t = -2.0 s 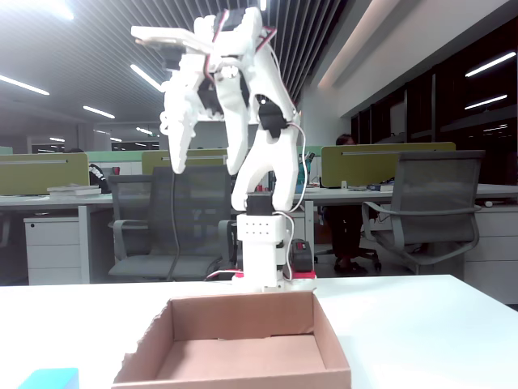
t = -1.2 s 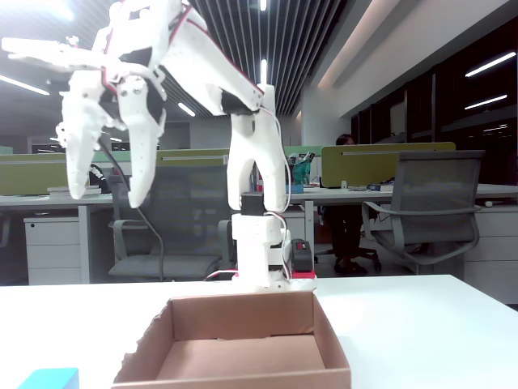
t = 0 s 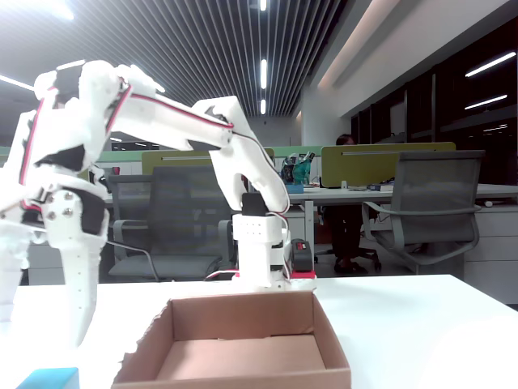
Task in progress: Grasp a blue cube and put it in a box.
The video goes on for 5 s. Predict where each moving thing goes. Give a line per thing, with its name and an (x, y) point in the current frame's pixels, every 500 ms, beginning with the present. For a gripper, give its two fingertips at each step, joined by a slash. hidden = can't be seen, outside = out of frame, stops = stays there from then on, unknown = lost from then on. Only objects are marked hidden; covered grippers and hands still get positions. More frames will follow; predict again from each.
blue cube: (47, 387) (47, 387) (47, 387) (47, 387) (40, 387) (30, 385) (36, 364) (49, 331) (91, 261) (159, 232) (236, 245)
gripper: outside/(9, 352) (17, 376)/(37, 385) outside outside outside outside outside (22, 341)/(25, 342) (71, 259)/(74, 259) (146, 224)/(149, 223) (219, 237)/(222, 237)

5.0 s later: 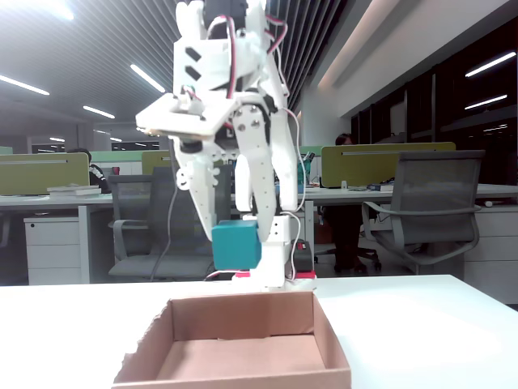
blue cube: (236, 245) (242, 297) (244, 333) (238, 343) (232, 354) stops
gripper: (219, 237)/(222, 237) (236, 297)/(240, 298) (234, 334)/(238, 335) (222, 351)/(225, 352) (221, 356)/(224, 357) (220, 364)/(224, 365) (223, 358)/(246, 367) (221, 325)/(253, 334) (217, 254)/(234, 252) (223, 241)/(229, 239) (238, 260)/(243, 259)

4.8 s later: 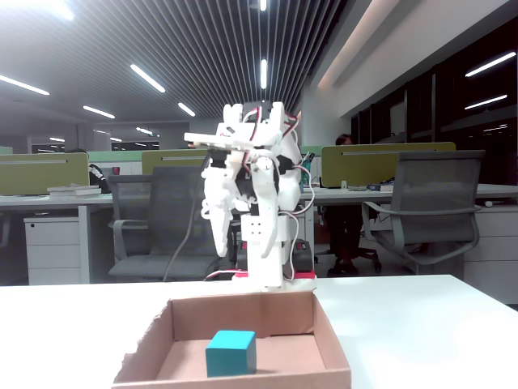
gripper: (228, 251)/(234, 249) (241, 273)/(246, 272) (238, 298)/(243, 297) (251, 303)/(256, 303) (256, 305)/(262, 305) stops

